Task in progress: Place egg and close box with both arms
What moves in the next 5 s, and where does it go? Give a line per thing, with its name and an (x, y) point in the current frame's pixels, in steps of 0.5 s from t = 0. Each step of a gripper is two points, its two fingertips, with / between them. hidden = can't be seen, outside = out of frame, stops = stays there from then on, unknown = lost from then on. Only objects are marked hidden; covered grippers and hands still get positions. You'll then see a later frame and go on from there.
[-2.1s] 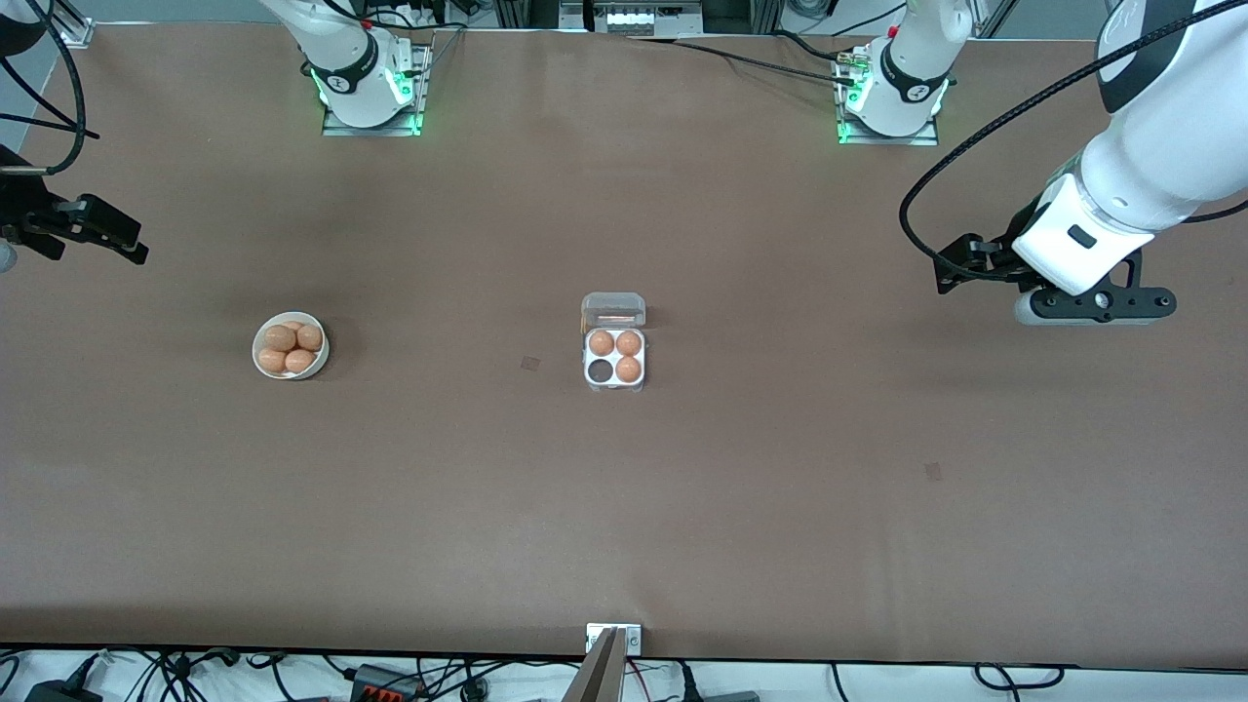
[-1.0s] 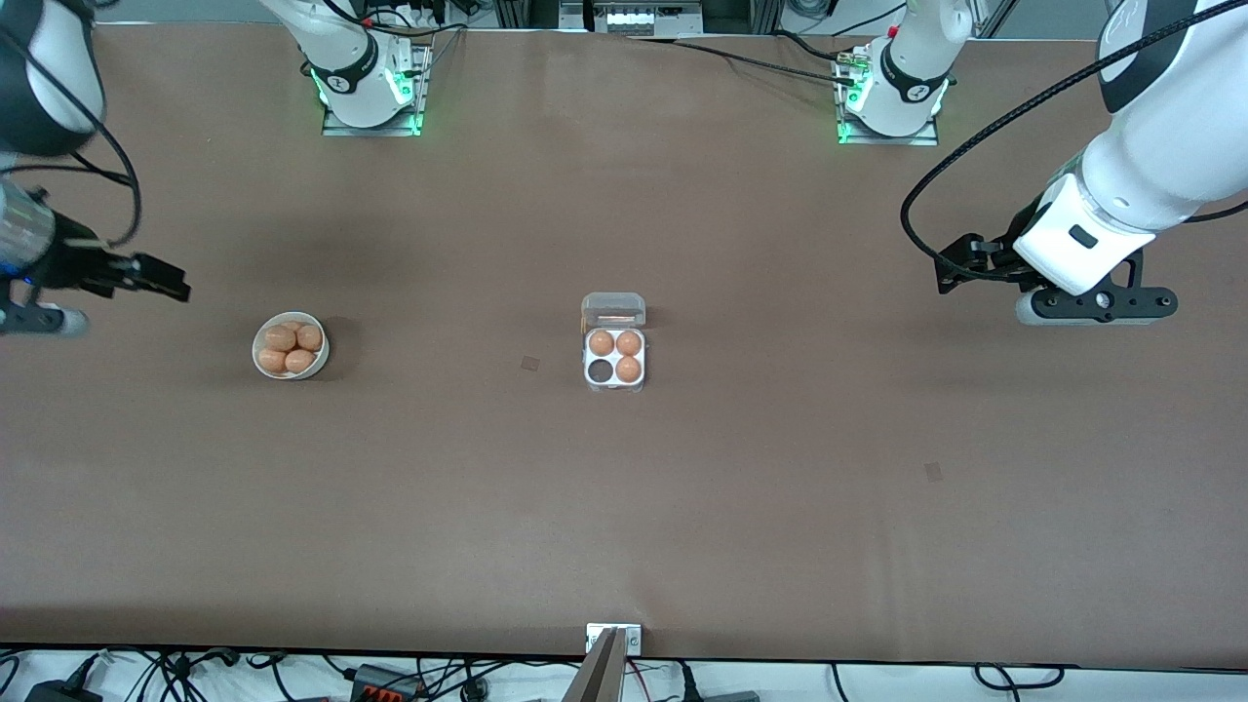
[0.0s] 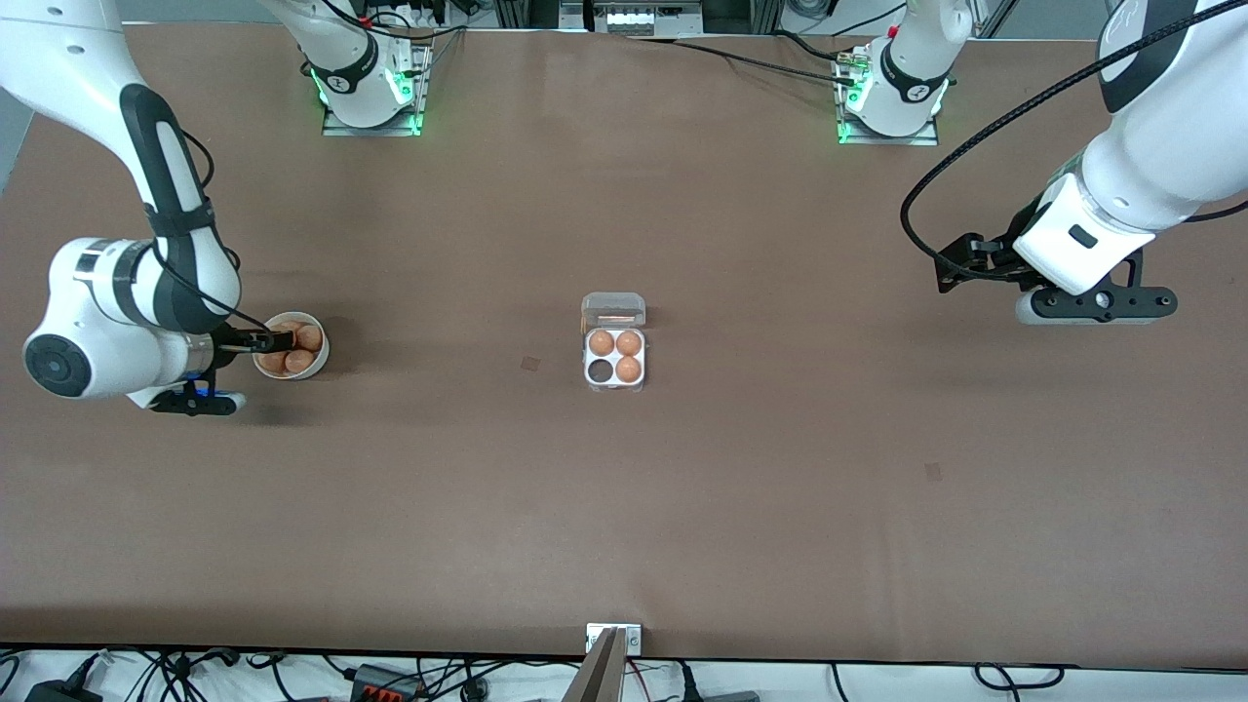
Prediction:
brown egg: (277, 339) (277, 339) (277, 340) (291, 353) (375, 370) (489, 376) (554, 375) (590, 371) stops
robot's right gripper: (236, 333)/(287, 336) (247, 332)/(296, 334) (264, 332)/(291, 333) (249, 346)/(276, 346) (358, 373)/(386, 366) (477, 372)/(504, 365) (540, 370)/(567, 366) (572, 368)/(598, 366) (581, 362)/(606, 360) (544, 374)/(599, 373) (347, 392)/(413, 396)

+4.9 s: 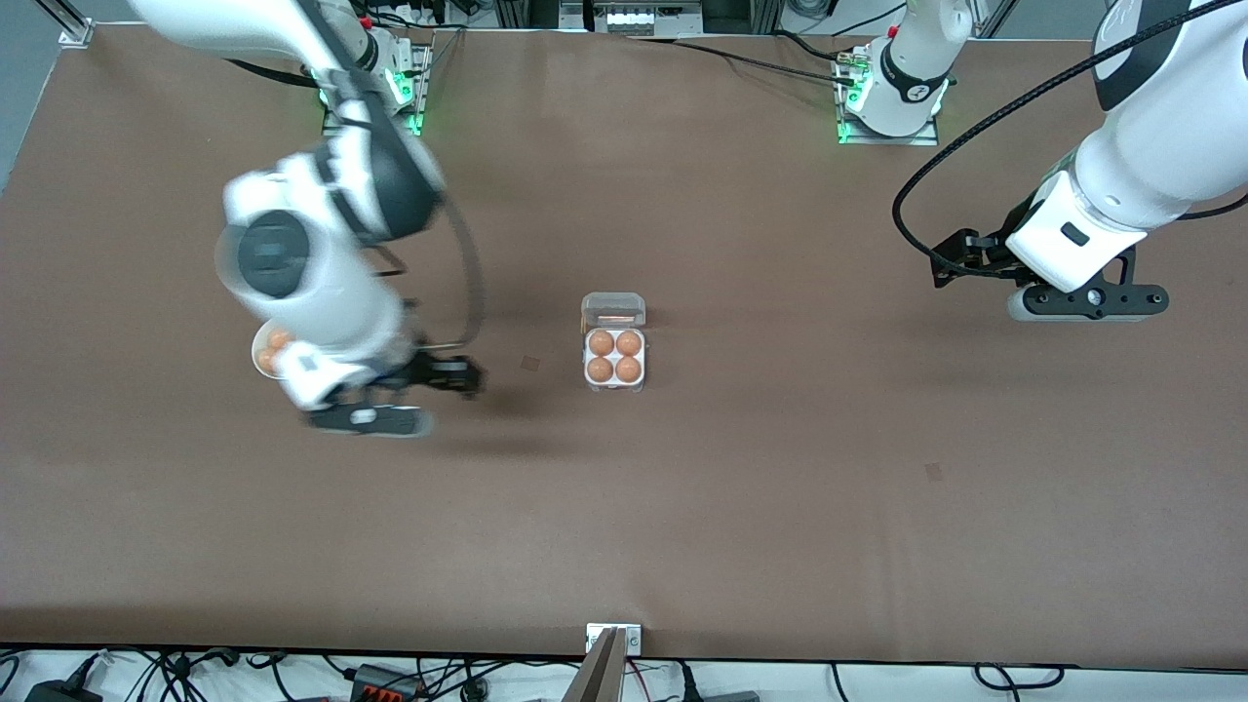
robot's left gripper: (938, 279)/(1015, 278) (925, 267)/(1001, 268) (927, 269)/(991, 271) (925, 254)/(932, 255) (739, 222)/(740, 222) (655, 239)/(655, 239) (631, 273)/(632, 274) (620, 323)/(620, 323) (653, 334)/(654, 334) (760, 302)/(761, 303) (800, 291)/(803, 292)
robot's right gripper: (407, 389)/(471, 394) (196, 392)/(264, 403) (94, 363)/(168, 374) (52, 310)/(129, 319) (67, 270)/(142, 279) (62, 272)/(138, 280) (67, 273)/(144, 280) (69, 273)/(146, 280) (83, 276)/(160, 281) (71, 268)/(148, 273) (59, 262)/(137, 264)

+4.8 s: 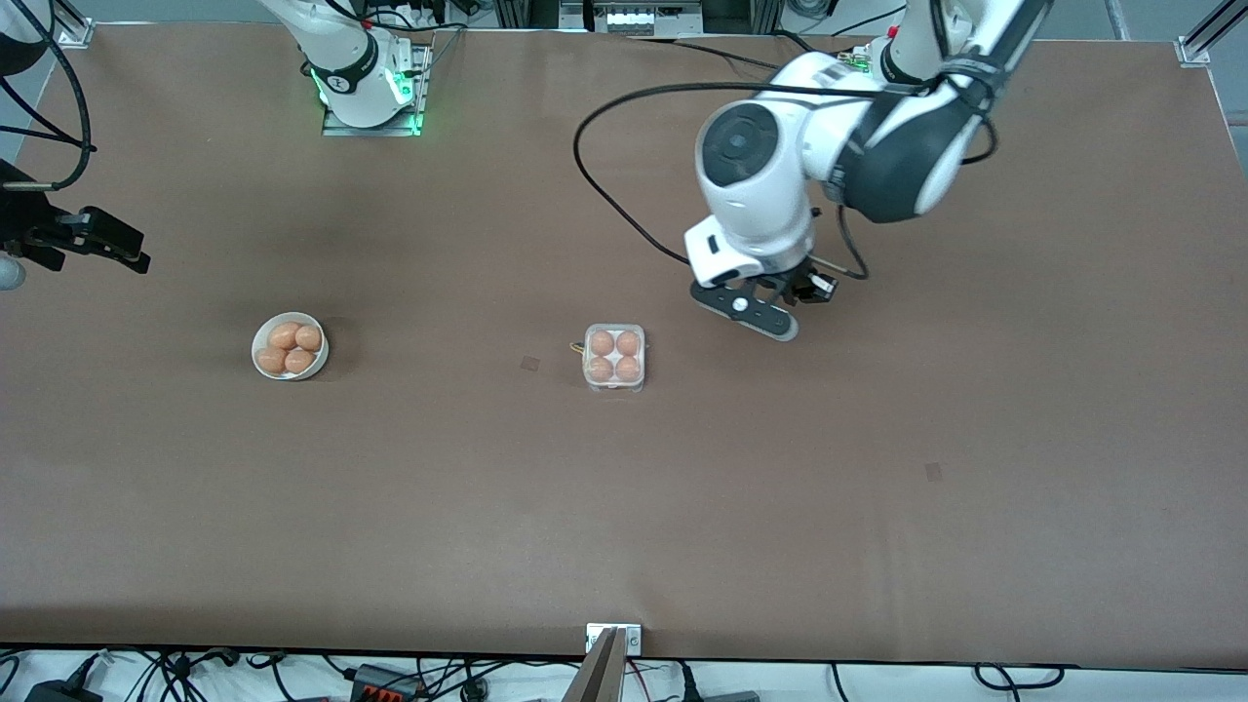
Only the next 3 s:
robot's left gripper: (793, 295)/(795, 296) (849, 314)/(865, 318) (967, 311)/(1038, 323) (1025, 246)/(1107, 250) (1019, 263)/(1100, 267) (1027, 259)/(1108, 261) (1028, 259)/(1109, 261)

